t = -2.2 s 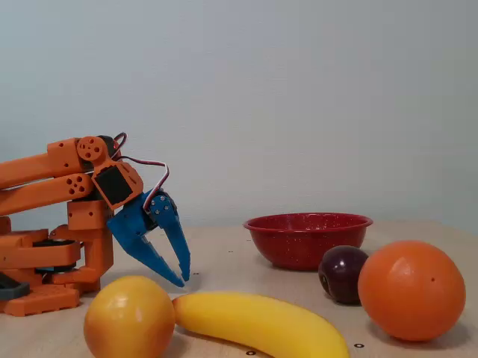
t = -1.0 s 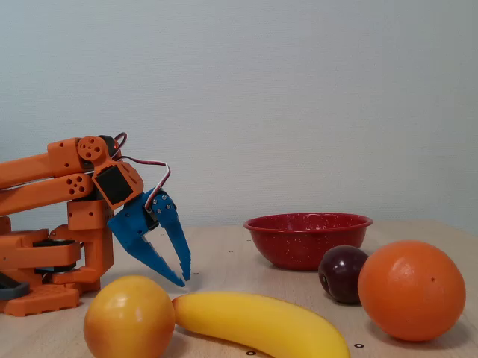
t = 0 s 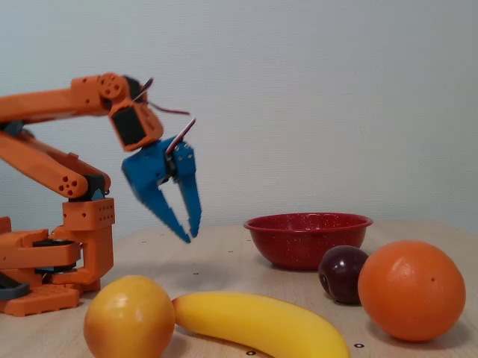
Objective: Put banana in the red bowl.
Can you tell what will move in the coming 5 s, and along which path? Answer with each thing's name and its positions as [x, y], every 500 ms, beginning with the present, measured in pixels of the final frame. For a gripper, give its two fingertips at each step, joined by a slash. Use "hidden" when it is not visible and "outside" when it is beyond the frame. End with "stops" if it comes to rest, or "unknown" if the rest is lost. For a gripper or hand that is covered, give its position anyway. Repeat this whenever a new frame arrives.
yellow-orange peach: [129, 320] [129, 320] [129, 320] [129, 320] [129, 320] [129, 320] [129, 320] [129, 320] [129, 320] [118, 325] [111, 328]
gripper: [193, 240]/[193, 240] [219, 220]/[223, 218] [226, 230]/[260, 223] [225, 269]/[287, 253] [239, 315]/[297, 292] [226, 313]/[285, 288] [215, 342]/[274, 314] outside/[297, 334] outside/[295, 343] outside/[292, 350] outside/[287, 354]

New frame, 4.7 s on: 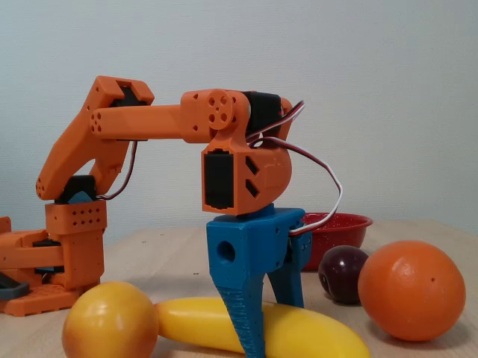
yellow banana: [270, 332] [270, 332] [266, 327] [263, 322] [265, 261] [267, 200] [291, 159] [286, 168] [285, 168] [280, 185] [291, 200]
gripper: outside/[288, 353] outside/[287, 354] outside/[279, 351] [254, 355]/[286, 341] [269, 287]/[301, 277] [269, 229]/[300, 221] [298, 181]/[319, 173] [290, 187]/[302, 181] [290, 182]/[296, 176] [283, 200]/[287, 194] [290, 216]/[292, 210]

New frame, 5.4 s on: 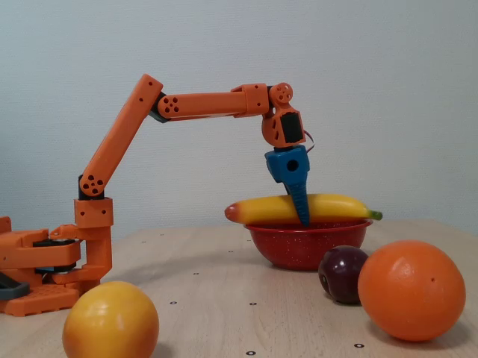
yellow banana: [302, 210] [291, 219] stops
gripper: [305, 224]/[302, 218] [313, 224]/[307, 216] [321, 220]/[319, 218] [327, 187]/[327, 187] [311, 179]/[311, 179] [278, 190]/[278, 190] [231, 238]/[231, 238] [201, 264]/[201, 264] [177, 285]/[177, 285] stops

